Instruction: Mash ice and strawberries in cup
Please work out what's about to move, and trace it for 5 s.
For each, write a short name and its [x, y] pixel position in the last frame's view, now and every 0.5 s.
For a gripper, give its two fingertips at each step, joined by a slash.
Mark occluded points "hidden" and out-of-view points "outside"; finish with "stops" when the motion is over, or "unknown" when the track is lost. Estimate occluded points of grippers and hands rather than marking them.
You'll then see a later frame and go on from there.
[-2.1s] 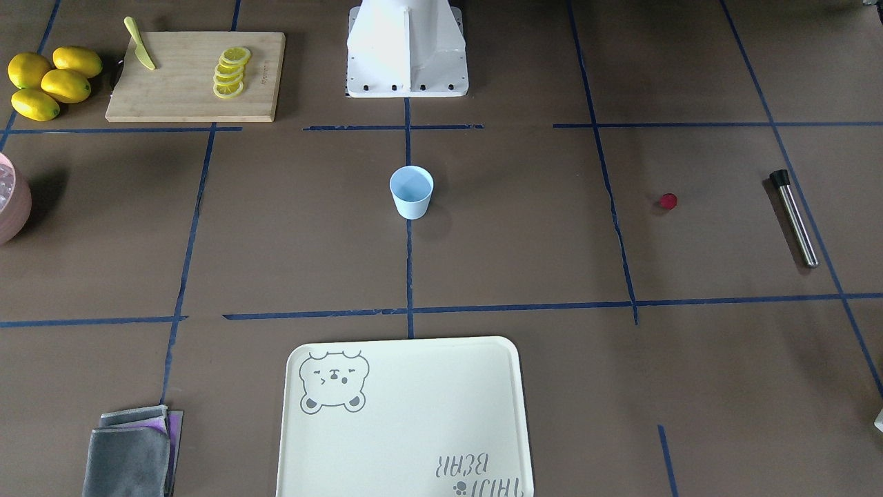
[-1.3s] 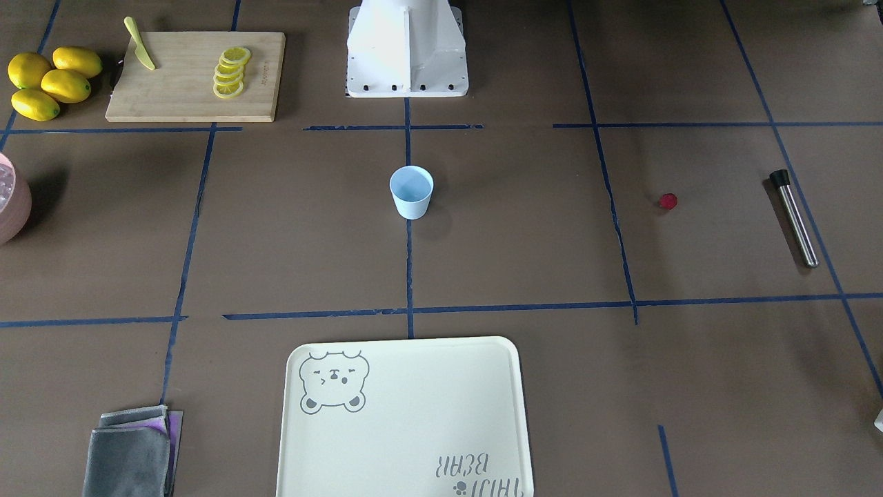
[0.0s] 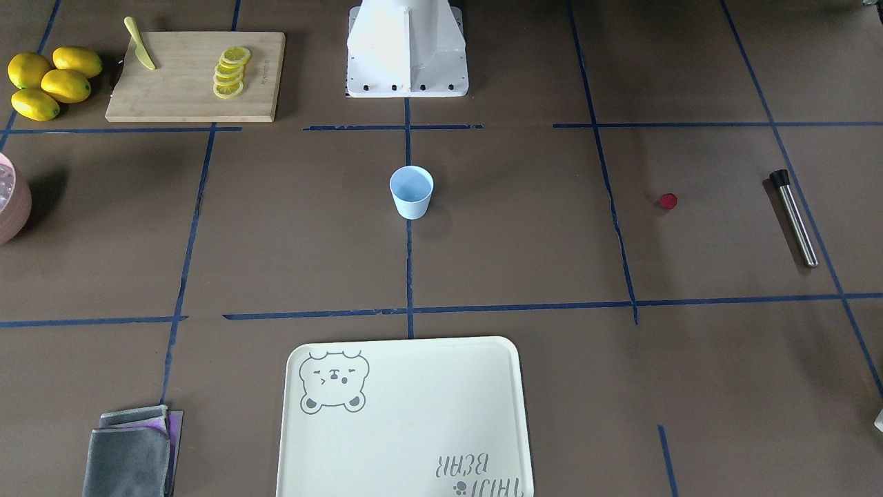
robot's right gripper: outside outside outside outside outside outside outside outside outside outside [28, 161]/[15, 160]

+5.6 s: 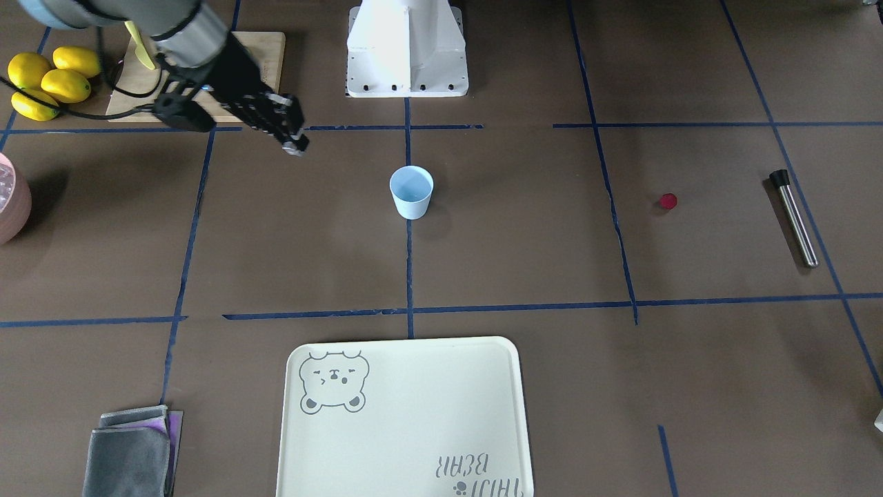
robot's right gripper: [258, 149]/[246, 148] [400, 169]/[388, 166] [416, 183]/[403, 179] [426, 185]/[394, 175] [346, 185]/[306, 173] [167, 183]/[119, 176] [29, 178]/outside outside outside outside outside

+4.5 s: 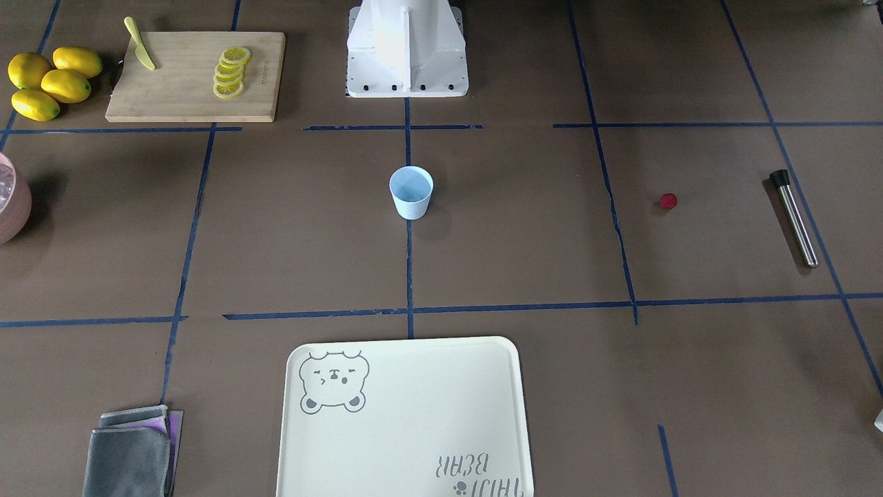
clear ice cube: hidden hidden hidden hidden hidden hidden [4, 163] [115, 163] [255, 166] [328, 172] [402, 179]
robot's right gripper: outside outside outside outside outside outside outside [81, 160]/[69, 160] [266, 160]/[253, 160] [383, 172]/[370, 170] [416, 181]/[403, 179]

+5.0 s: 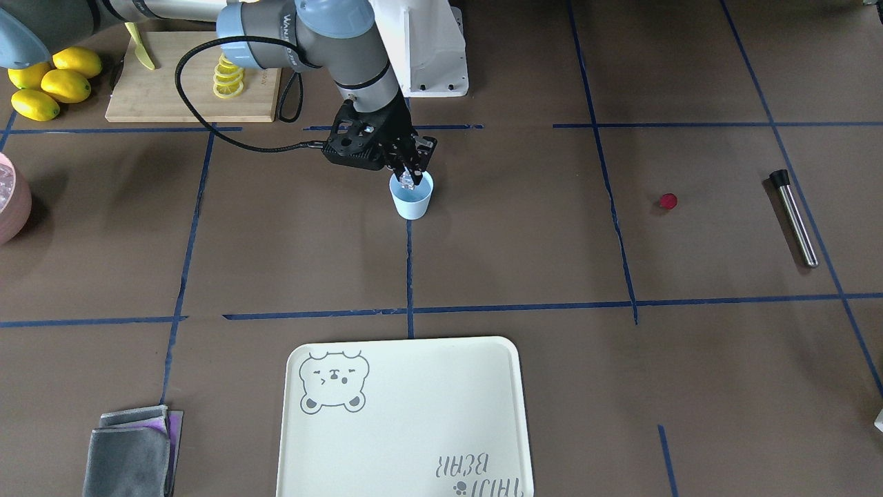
robot's right gripper: [417, 181]/[404, 179] [418, 177]/[403, 175] [408, 175]/[363, 167] [237, 193]/[188, 188] [45, 199]/outside outside outside outside outside outside outside

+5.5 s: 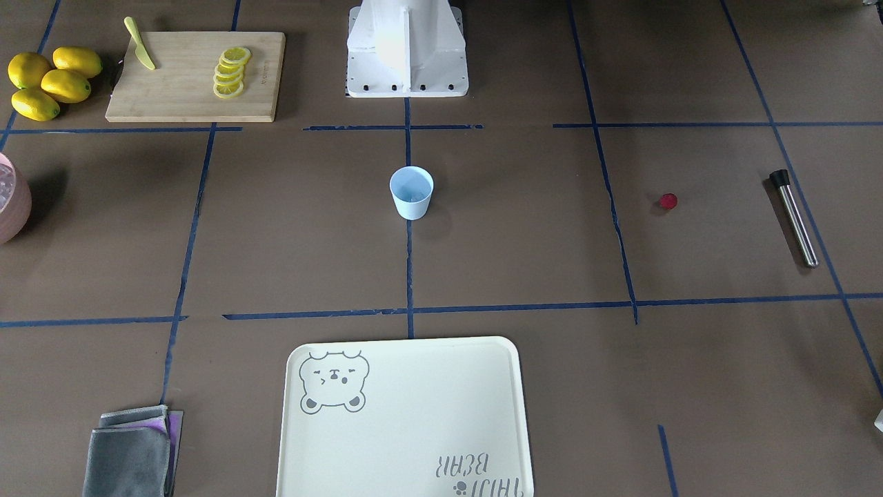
clear ice cube: hidden hidden hidden [320, 159] [361, 165] [410, 173] hidden hidden hidden hidden hidden
robot's left gripper: outside outside outside outside outside outside outside outside/[867, 151] [819, 182]/[774, 174] [721, 191]/[677, 188] [698, 195]/[654, 192]
robot's right gripper: outside outside [31, 175]/[19, 172] [219, 163]/[208, 160] [379, 168]/[367, 165] [418, 177]/[406, 173] [416, 178]/[401, 172] [415, 179]/[376, 164] [287, 169]/[245, 154] [171, 168]/[127, 157] [153, 168]/[107, 157]

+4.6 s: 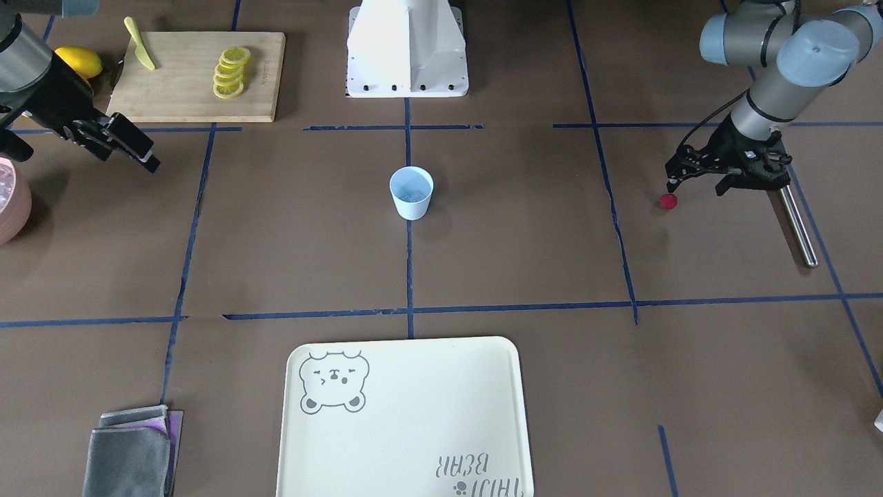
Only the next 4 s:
red strawberry: [668, 202] [668, 202] [668, 202] [668, 202] [668, 202] [661, 202] [569, 193] [467, 182] [433, 178]
robot's left gripper: [714, 193]/[669, 189] [696, 197]/[652, 193] [692, 203]/[648, 200] [690, 204]/[647, 201] [687, 205]/[647, 203] [669, 207]/[654, 206] [580, 209]/[565, 208] [452, 188]/[436, 186] [425, 186]/[409, 184]
robot's right gripper: [160, 168]/[115, 157] [152, 168]/[107, 157] [152, 168]/[107, 157] [151, 168]/[106, 157] [151, 169]/[106, 158] [152, 169]/[106, 159] [150, 169]/[104, 158] [143, 170]/[98, 159] [139, 171]/[95, 159]

